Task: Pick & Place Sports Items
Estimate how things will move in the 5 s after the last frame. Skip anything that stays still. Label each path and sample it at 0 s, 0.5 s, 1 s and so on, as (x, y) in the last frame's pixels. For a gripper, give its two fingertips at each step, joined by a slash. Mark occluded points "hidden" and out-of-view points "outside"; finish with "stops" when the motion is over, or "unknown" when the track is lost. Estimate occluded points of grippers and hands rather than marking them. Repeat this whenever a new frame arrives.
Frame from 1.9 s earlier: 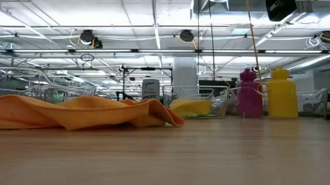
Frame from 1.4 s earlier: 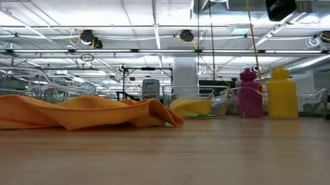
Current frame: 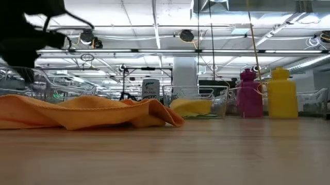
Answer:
left gripper: (28, 85)/(32, 83) (31, 90)/(37, 88) (41, 84)/(46, 82) (18, 74)/(20, 73) outside outside outside outside outside outside outside

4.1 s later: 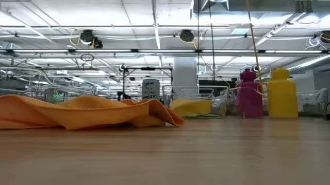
purple coil ring: hidden hidden hidden (62, 54) (50, 93) hidden hidden hidden hidden hidden hidden
left gripper: outside outside outside (64, 48)/(68, 46) (56, 85)/(60, 84) (63, 83)/(67, 81) (89, 67)/(92, 62) (116, 52)/(117, 43) (132, 42)/(132, 31) (133, 41)/(131, 29) (133, 40)/(131, 28)
right gripper: outside outside outside outside outside outside outside outside (172, 35)/(172, 31) (176, 31)/(176, 27) (177, 30)/(177, 25)

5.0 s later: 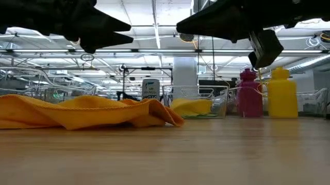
left gripper: (133, 40)/(131, 28) (116, 12)/(125, 22) (90, 0)/(108, 14) (90, 6)/(108, 17) (107, 4)/(121, 10) (96, 16)/(113, 19) (68, 41)/(94, 45) (43, 67)/(75, 71) (30, 92)/(59, 90) (21, 110)/(53, 103) (36, 111)/(63, 103)
right gripper: (177, 30)/(177, 25) (177, 28)/(176, 24) (175, 27)/(175, 23) (175, 26)/(175, 21) (174, 21)/(175, 16) (172, 17)/(172, 13) (170, 15)/(169, 10) (167, 14)/(167, 9) (167, 19)/(166, 11) (167, 22)/(166, 14) (168, 23)/(166, 15)

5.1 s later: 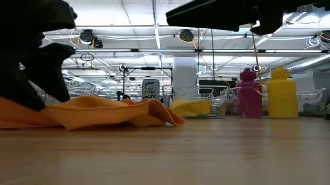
orange cloth: (80, 113) (80, 113) (80, 113) (80, 113) (83, 104) (90, 93) (95, 96) (103, 91) (105, 86) (107, 85) (148, 64)
left gripper: (42, 109)/(67, 101) (39, 109)/(48, 106) (42, 109)/(60, 106) (39, 124)/(51, 118) (58, 100)/(62, 96) (79, 73)/(83, 68) (87, 77)/(91, 73) (100, 65)/(103, 60) (104, 54)/(106, 50) (95, 59)/(98, 55) (117, 26)/(120, 23)
right gripper: (168, 23)/(166, 15) (169, 26)/(167, 17) (169, 26)/(167, 17) (169, 26)/(167, 17) (164, 24)/(165, 17) (153, 36)/(154, 31) (141, 72)/(133, 64) (141, 88)/(147, 71) (140, 94)/(162, 72) (142, 84)/(146, 82) (181, 32)/(185, 31)

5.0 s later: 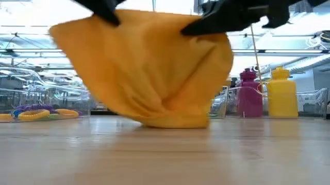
orange cloth: (148, 64) (183, 57) (199, 48) (188, 50) (175, 78) (171, 94) (172, 102) (173, 112) (175, 117) stops
left gripper: (117, 26)/(120, 23) outside outside outside outside (131, 44)/(134, 42) (136, 75)/(138, 73) (135, 82)/(138, 80) (128, 80)/(133, 79) (116, 77)/(125, 77) (113, 77)/(122, 76)
right gripper: (181, 32)/(185, 31) outside outside outside outside (212, 46)/(210, 44) (203, 77)/(201, 75) (203, 85)/(199, 82) (215, 85)/(205, 79) (234, 85)/(215, 75) (246, 95)/(223, 82)

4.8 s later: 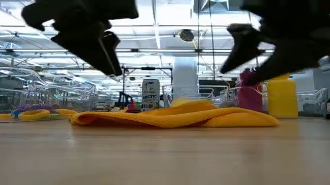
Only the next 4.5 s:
orange cloth: (175, 117) (175, 117) (175, 117) (177, 117) (203, 112) (224, 111) (227, 121) (227, 126) (227, 126) (229, 129)
left gripper: (109, 75)/(120, 75) (117, 79)/(124, 77) (124, 80)/(129, 77) (126, 79)/(130, 77) (126, 79)/(130, 77) (125, 80)/(130, 77) (125, 83)/(130, 80) (114, 88)/(120, 84) (95, 95)/(103, 90) (99, 93)/(107, 90)
right gripper: (245, 84)/(221, 72) (247, 112)/(225, 97) (244, 128)/(228, 115) (246, 127)/(240, 121) (294, 95)/(290, 91) (327, 70)/(324, 67) (329, 75)/(316, 70) (293, 87)/(273, 81) (232, 100)/(212, 96) (271, 132)/(241, 128)

